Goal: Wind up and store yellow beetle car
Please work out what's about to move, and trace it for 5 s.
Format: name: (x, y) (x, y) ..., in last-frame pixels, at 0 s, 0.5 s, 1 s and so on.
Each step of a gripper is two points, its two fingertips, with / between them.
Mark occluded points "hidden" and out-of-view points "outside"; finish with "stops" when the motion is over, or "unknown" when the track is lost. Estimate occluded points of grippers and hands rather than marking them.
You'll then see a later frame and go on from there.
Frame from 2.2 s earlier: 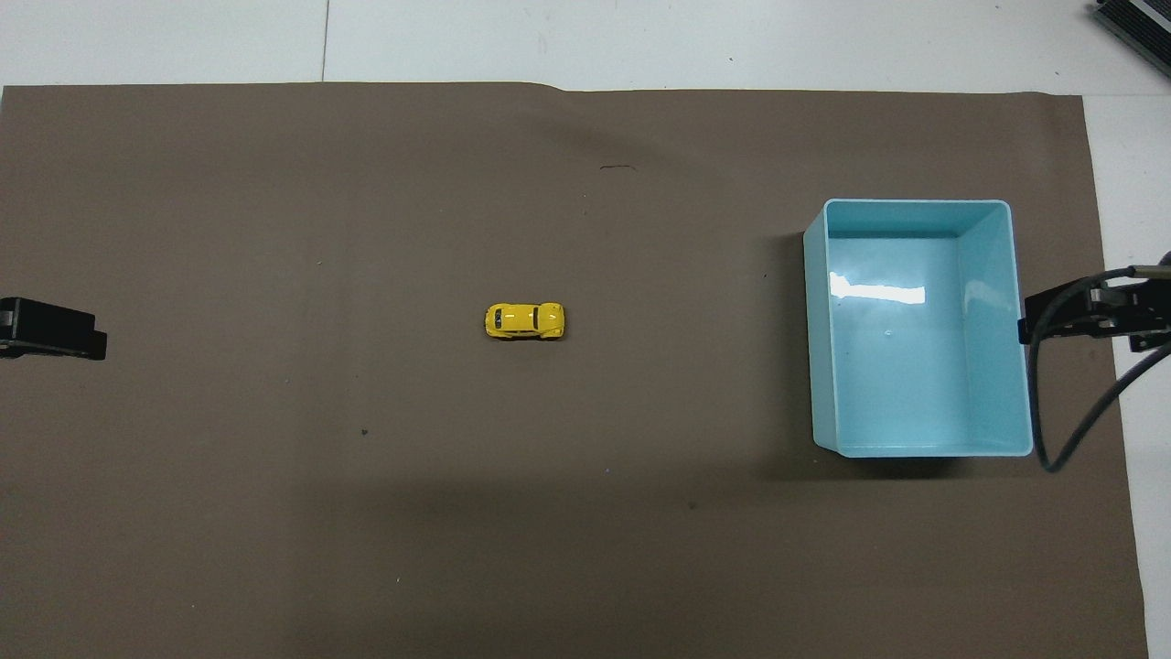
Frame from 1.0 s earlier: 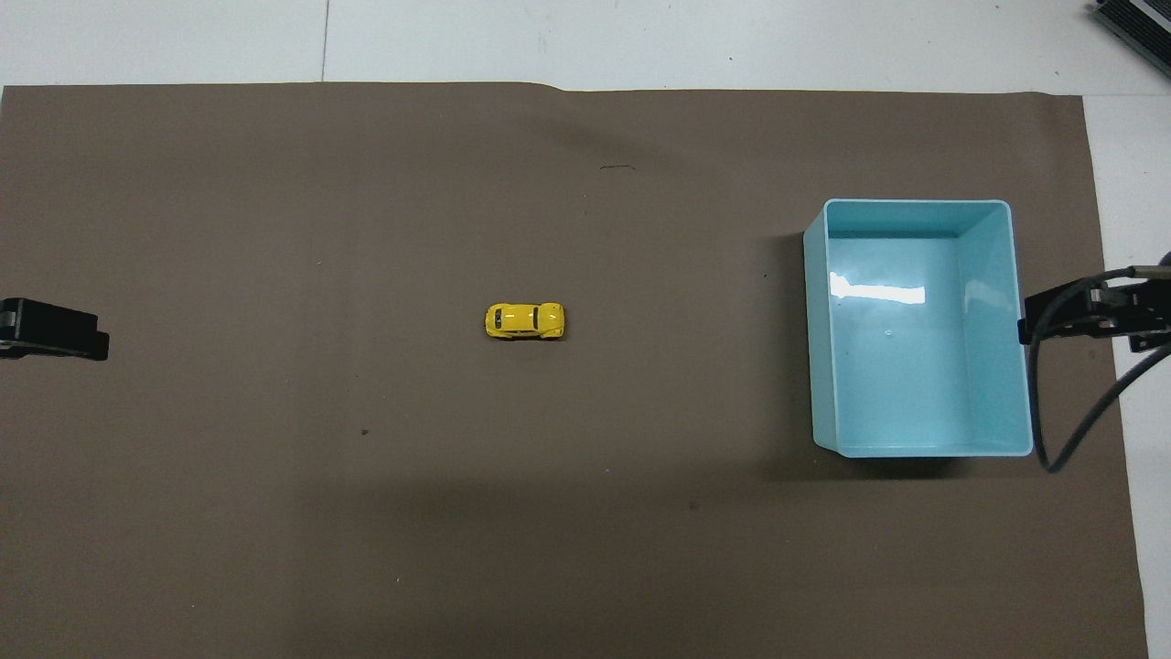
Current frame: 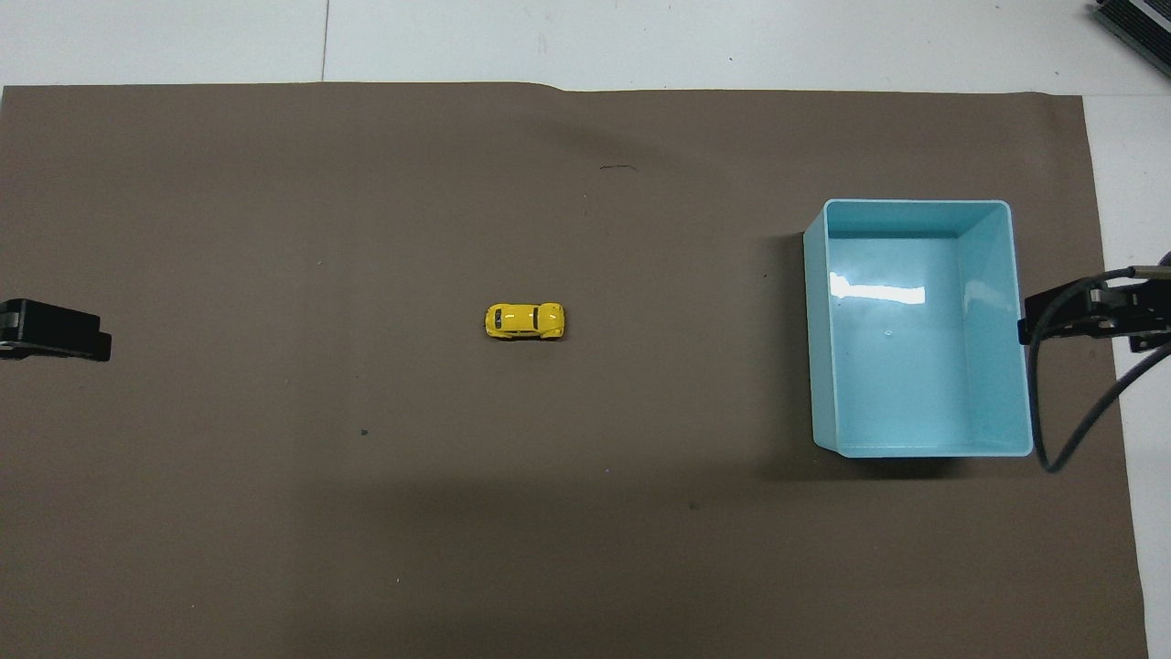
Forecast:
yellow beetle toy car: (525, 320) (525, 320) (525, 320) (525, 320) (525, 320) (525, 320) (525, 320) (525, 320) (525, 320) (523, 316) (502, 312)
robot's left gripper: (86, 347)/outside (105, 354)/outside (162, 332)/(55, 359) (245, 310)/(165, 372) (313, 274)/(274, 357) (397, 251)/(401, 331) (465, 260)/(473, 331) (517, 286)/(527, 351) (512, 277)/(523, 339) (514, 297)/(519, 324) (483, 294)/(486, 321)

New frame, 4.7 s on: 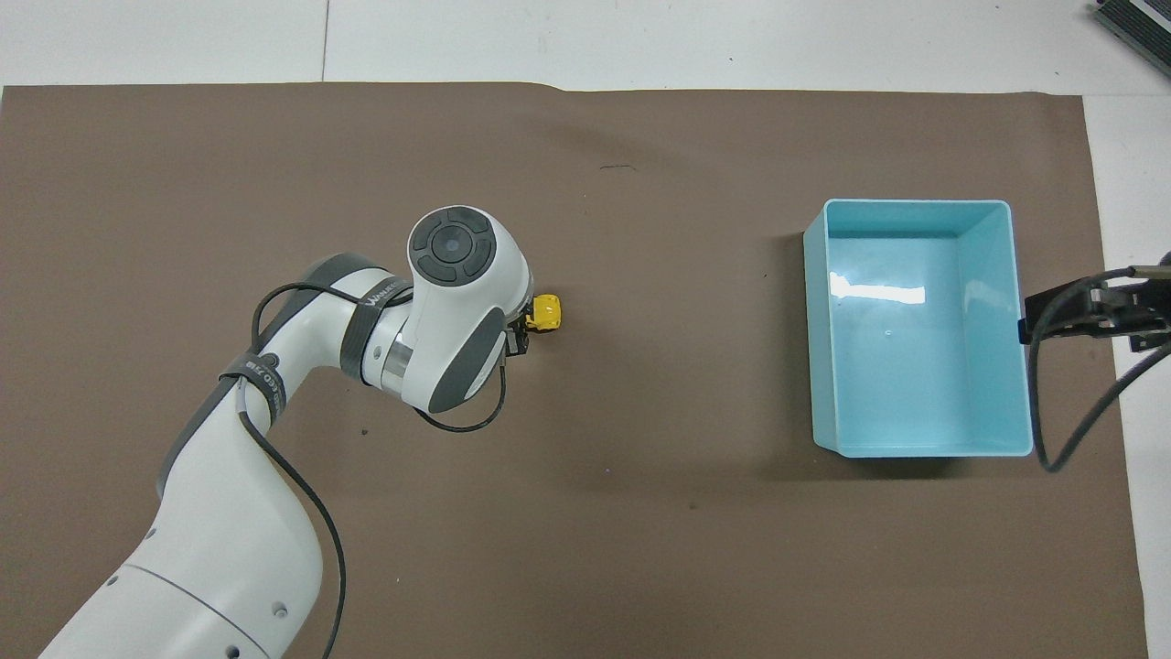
yellow beetle toy car: (521, 313) (486, 311) (463, 307) (414, 298) (511, 300) (685, 301) (758, 300) (764, 300) stops
robot's left gripper: (509, 296)/(514, 324) (455, 289)/(458, 317) (402, 280)/(404, 308) (396, 275)/(397, 309) (385, 236)/(388, 300) (387, 225)/(385, 291) (386, 213)/(380, 281) (374, 192)/(356, 263) (334, 181)/(292, 247) (288, 206)/(217, 249) (234, 237)/(147, 258)
robot's right gripper: (1132, 339)/(1028, 332) (1132, 339)/(1028, 332) (1132, 339)/(1028, 332) (1132, 339)/(1028, 332) (1132, 339)/(1028, 332) (1132, 339)/(1028, 332) (1132, 339)/(1028, 332) (1132, 339)/(1028, 332) (1125, 332)/(1020, 325) (1055, 344)/(956, 307) (1010, 354)/(934, 283)

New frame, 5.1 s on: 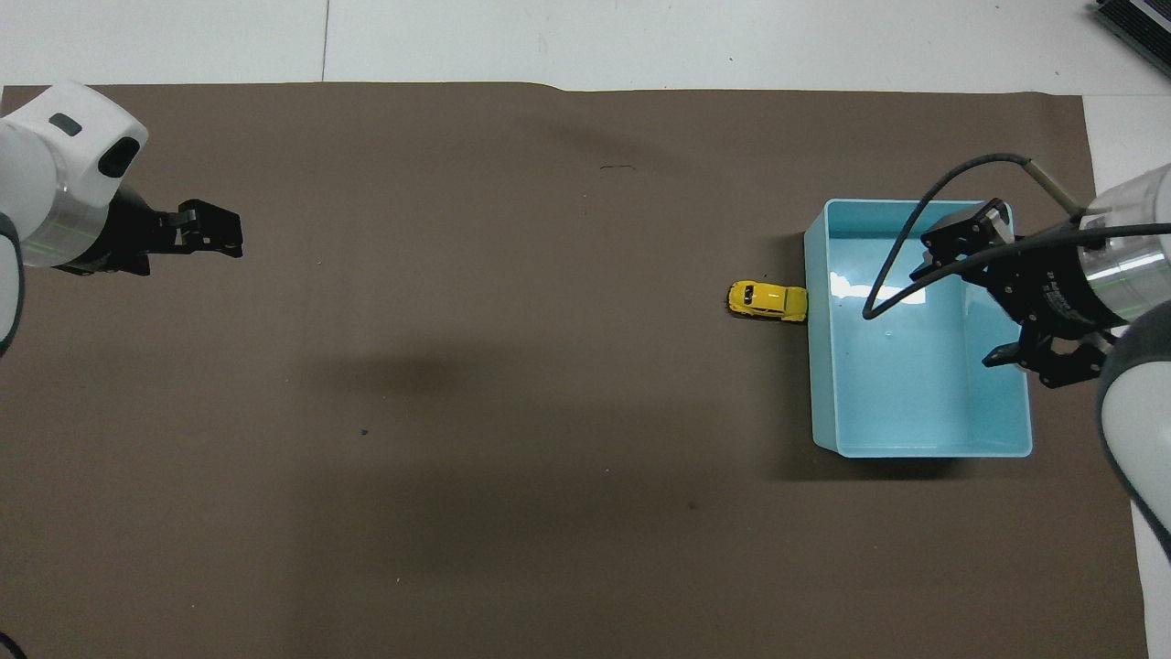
robot's left gripper: (222, 247)/(133, 264) (197, 274)/(102, 281) (150, 299)/(45, 304) (118, 323)/(6, 326) (102, 332)/outside (104, 332)/outside (117, 337)/(4, 338) (93, 335)/outside stops
robot's right gripper: (989, 352)/(921, 275) (939, 331)/(894, 247) (888, 324)/(861, 241) (839, 314)/(827, 237) (806, 310)/(799, 238) (778, 319)/(774, 253) (764, 333)/(760, 270) (766, 337)/(762, 277) (763, 322)/(761, 292) (763, 317)/(762, 287) (756, 310)/(754, 279)

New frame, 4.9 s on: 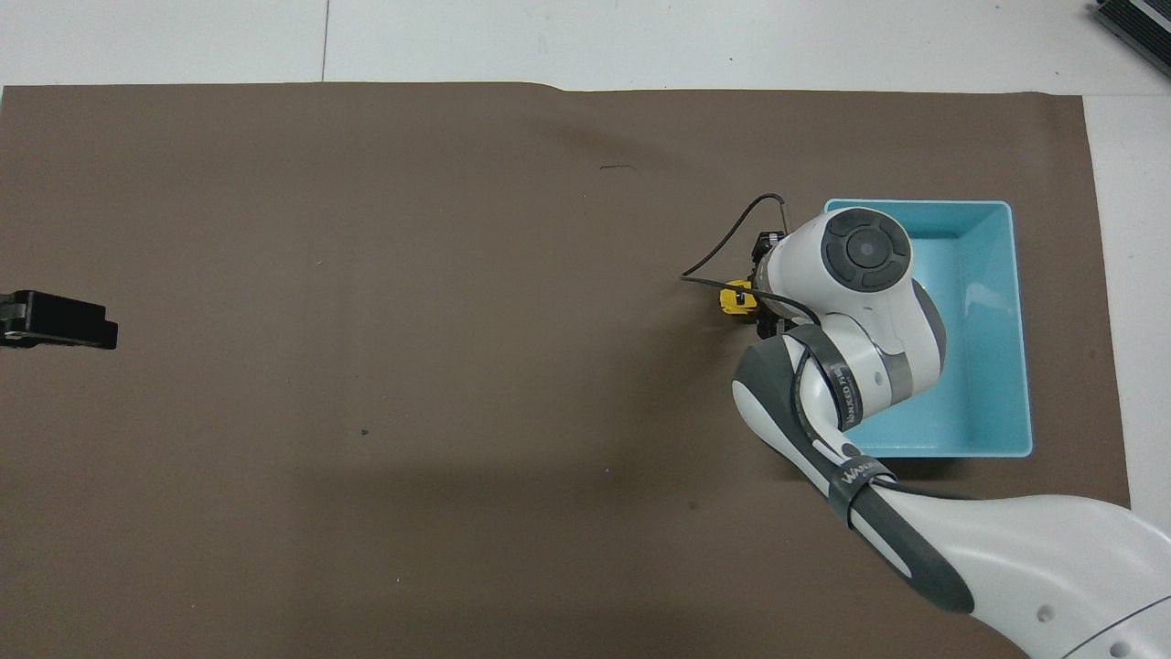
yellow beetle toy car: (761, 300) (759, 293) (765, 289) (790, 295) (822, 301) (872, 312) (884, 318) (884, 318) (938, 314) (962, 318) (974, 336)
robot's right gripper: (757, 311)/(755, 281) (755, 304)/(751, 272) (771, 305)/(757, 271) (801, 308)/(776, 277) (876, 311)/(837, 293) (902, 320)/(861, 318) (903, 322)/(862, 324) (908, 322)/(867, 323) (959, 320)/(918, 318) (990, 334)/(949, 331) (995, 345)/(956, 342)

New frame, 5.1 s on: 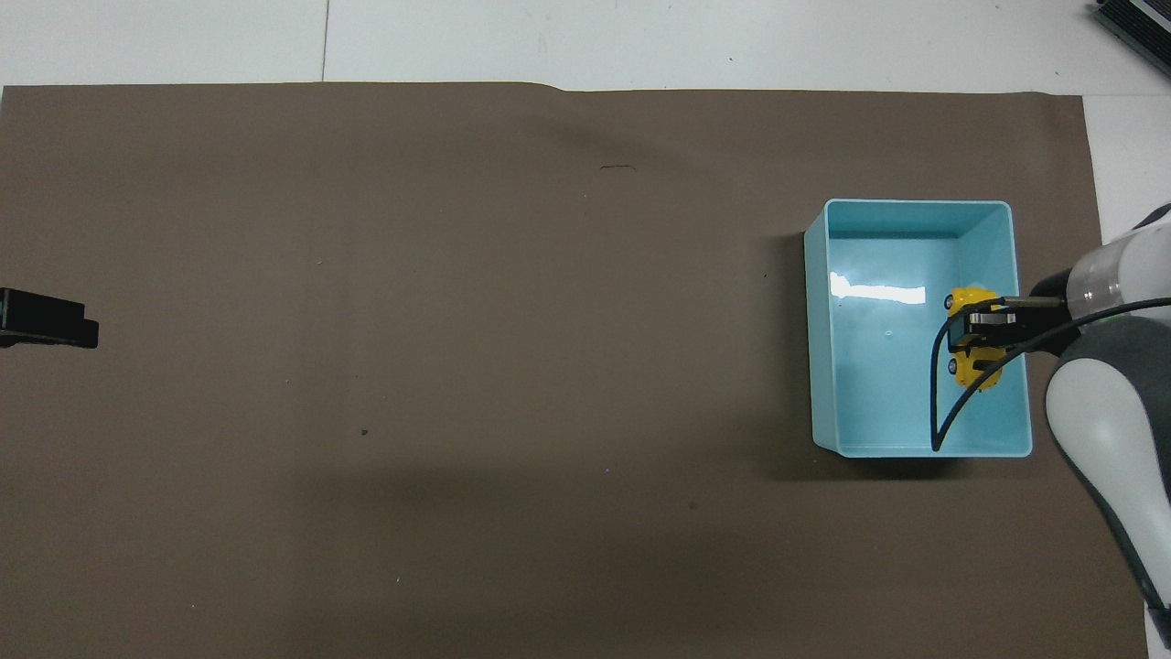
yellow beetle toy car: (975, 339) (957, 348) (945, 344) (922, 354) (910, 358) stops
robot's right gripper: (996, 346)/(958, 343) (974, 351)/(940, 349) (953, 352)/(921, 349) (937, 359)/(906, 356) (918, 363)/(889, 361) (920, 363)/(887, 360) (948, 354)/(886, 349) (996, 317)/(926, 315) (996, 307)/(921, 301) (952, 305)/(874, 296) (975, 315)/(890, 302)

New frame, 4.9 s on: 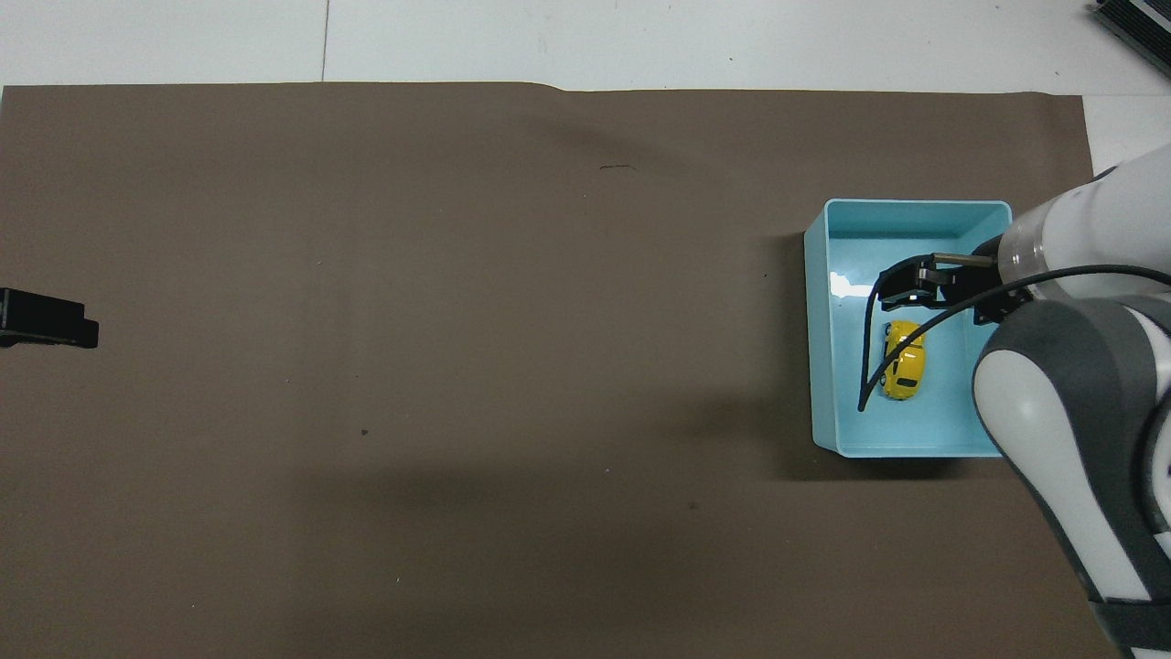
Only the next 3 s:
robot's right gripper: (972, 312)/(887, 300) (998, 316)/(908, 303) (1031, 334)/(934, 319) (1045, 338)/(947, 326) (1050, 334)/(952, 324) (1062, 338)/(963, 332) (1075, 323)/(974, 323)

